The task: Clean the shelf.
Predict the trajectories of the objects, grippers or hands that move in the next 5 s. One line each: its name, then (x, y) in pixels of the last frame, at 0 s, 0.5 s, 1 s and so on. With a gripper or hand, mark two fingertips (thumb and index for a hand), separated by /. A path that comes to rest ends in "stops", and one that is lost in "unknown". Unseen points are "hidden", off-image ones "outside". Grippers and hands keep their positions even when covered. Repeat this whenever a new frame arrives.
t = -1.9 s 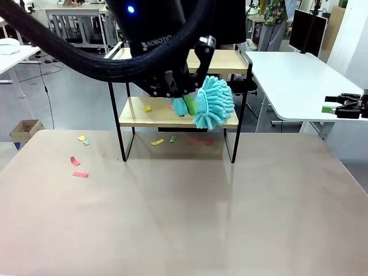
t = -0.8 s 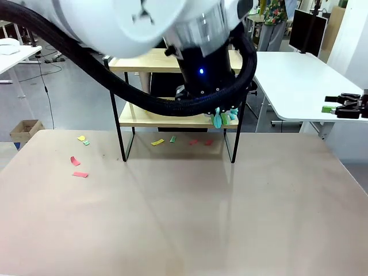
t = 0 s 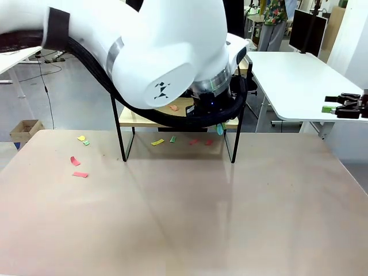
turquoise microfiber duster: (217, 105) (220, 112) (221, 113) (199, 110) (167, 109) (134, 107) (132, 103) (145, 102) (162, 110) (156, 137) (126, 171)
short yellow paper scrap: hidden hidden hidden (148, 109) (148, 109) hidden (107, 151) stops
orange paper scrap: (174, 108) hidden hidden (174, 108) hidden hidden (109, 158) stops
wide red paper scrap: hidden (197, 108) (197, 108) hidden hidden hidden (103, 145) stops
robot's left gripper: (223, 126)/(218, 127) (231, 138)/(226, 139) (231, 140)/(226, 141) (207, 136)/(202, 137) (168, 136)/(164, 136) (122, 133)/(116, 132) (119, 129)/(114, 128) (138, 123)/(133, 122) (136, 129)/(131, 129) (86, 150)/(84, 149) (10, 188)/(9, 187)

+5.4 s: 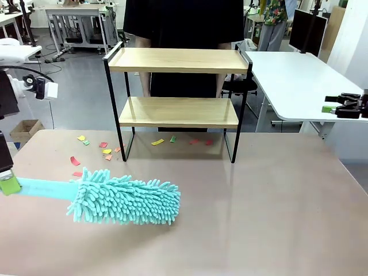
turquoise microfiber duster: (102, 197) (102, 197) (102, 197) (102, 197) (102, 197) (102, 197) (109, 191) (154, 165) (192, 155) (197, 153) (206, 155)
robot's left gripper: (10, 192)/(10, 191) (10, 192)/(10, 191) (10, 192)/(9, 191) (10, 192)/(9, 191) (10, 192)/(9, 191) (10, 192)/(9, 191) (13, 191)/(12, 190) (93, 171)/(90, 171) (163, 170)/(159, 169) (166, 171)/(161, 170) (192, 181)/(187, 180)

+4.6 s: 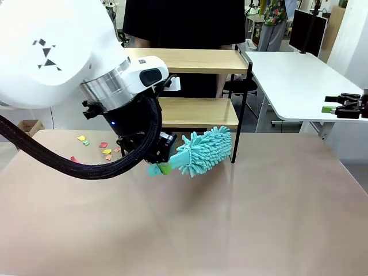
turquoise microfiber duster: (196, 152) (208, 155) (211, 156) (214, 156) (216, 155) (219, 154) (205, 152) (171, 151) (142, 149) (138, 146) (144, 146)
robot's left gripper: (168, 172)/(163, 171) (197, 180)/(192, 180) (212, 179)/(207, 179) (219, 170)/(214, 170) (226, 178)/(221, 178) (229, 182)/(225, 183) (212, 177)/(208, 177) (174, 176)/(170, 177) (128, 173)/(124, 173) (127, 170)/(122, 170) (138, 165)/(134, 165)

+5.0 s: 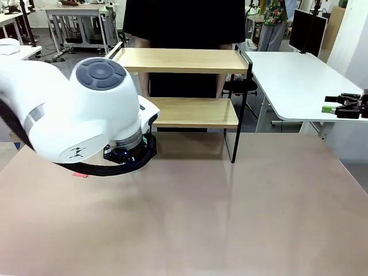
turquoise microfiber duster: (144, 146) (159, 145) (169, 149) (143, 162) (98, 199) (89, 207) (90, 206) (90, 202) (118, 168) (154, 156) (154, 150)
robot's left gripper: (138, 165)/(134, 165) (148, 165)/(144, 165) (138, 167)/(134, 166) (88, 175)/(85, 174) outside outside outside outside (30, 175)/(30, 173) (67, 161)/(68, 159) (67, 160)/(68, 157)
robot's right gripper: (325, 100)/(322, 108) (325, 100)/(322, 108) (325, 100)/(322, 108) (325, 100)/(322, 108) (325, 100)/(322, 108) (325, 100)/(322, 108) (325, 100)/(322, 108) (321, 96)/(319, 105) (286, 84)/(293, 89) (276, 106)/(293, 106) (276, 106)/(293, 107)

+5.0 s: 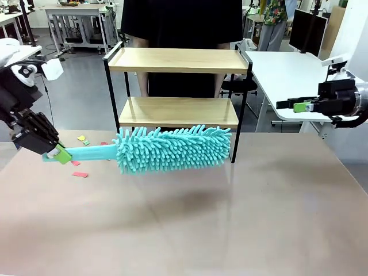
turquoise microfiber duster: (154, 150) (178, 136) (193, 139) (192, 139) (191, 140) (191, 140) (191, 140) (191, 140) (191, 141) (191, 143) (192, 140)
robot's left gripper: (67, 160)/(68, 157) (98, 147)/(98, 144) (109, 146)/(110, 143) (109, 147)/(110, 143) (109, 147)/(109, 144) (109, 147)/(109, 144) (109, 147)/(109, 144) (109, 147)/(109, 144) (109, 147)/(109, 144) (101, 151)/(107, 132) (55, 127)/(65, 109)
robot's right gripper: (276, 106)/(293, 107) (273, 105)/(289, 110) (267, 108)/(282, 116) (262, 121)/(276, 131) (248, 129)/(261, 141) (233, 132)/(246, 145) (225, 137)/(232, 144) (224, 139)/(229, 144) (227, 142)/(229, 144) stops

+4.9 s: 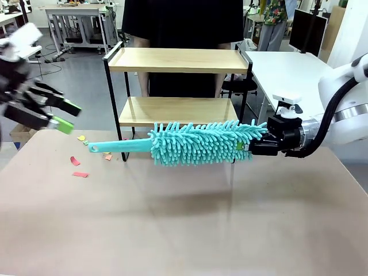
turquoise microfiber duster: (191, 144) (194, 126) (197, 108) (245, 35) (307, 15) (328, 34) (321, 80) (319, 85) (317, 91) stops
hand on the right: outside outside outside outside outside outside outside outside (233, 114)/(237, 121) (261, 93)/(259, 103) (289, 71)/(281, 85)
robot's left gripper: (69, 130)/(77, 113) (20, 123)/(30, 104) stops
robot's right gripper: (227, 144)/(230, 146) (227, 144)/(230, 146) (234, 113)/(236, 115) (285, 19)/(286, 21) (346, 5)/(344, 5) (360, 39)/(356, 39) (334, 90)/(331, 90) (330, 101)/(327, 101) stops

